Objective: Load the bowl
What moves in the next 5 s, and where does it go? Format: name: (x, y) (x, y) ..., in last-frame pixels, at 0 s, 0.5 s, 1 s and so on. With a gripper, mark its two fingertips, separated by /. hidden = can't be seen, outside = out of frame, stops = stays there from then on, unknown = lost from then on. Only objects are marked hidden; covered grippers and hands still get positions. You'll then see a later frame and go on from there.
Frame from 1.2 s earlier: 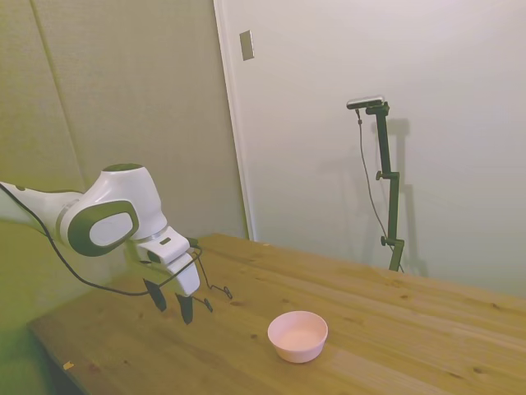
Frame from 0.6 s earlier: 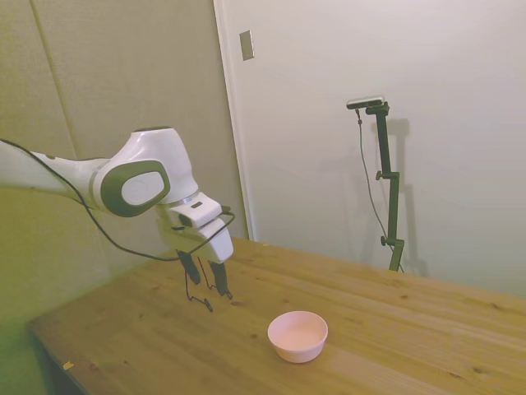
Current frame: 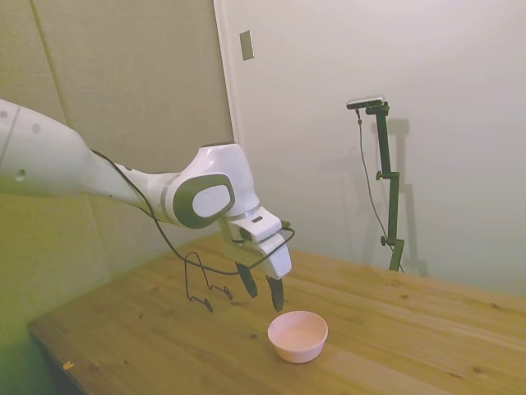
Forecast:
pink bowl: (298, 337) (298, 337) (298, 337) (298, 337) (295, 331) (283, 304) (249, 282) (221, 266) (213, 269) (205, 272) (205, 276)
gripper: (278, 305)/(256, 294) (288, 325)/(267, 312) (293, 329)/(272, 316) (291, 330)/(279, 322) (287, 328)/(282, 325) (269, 293)/(269, 293) (226, 258)/(226, 258) (206, 252)/(206, 252) (198, 251)/(198, 251) (194, 257)/(194, 257) (194, 262)/(194, 262)

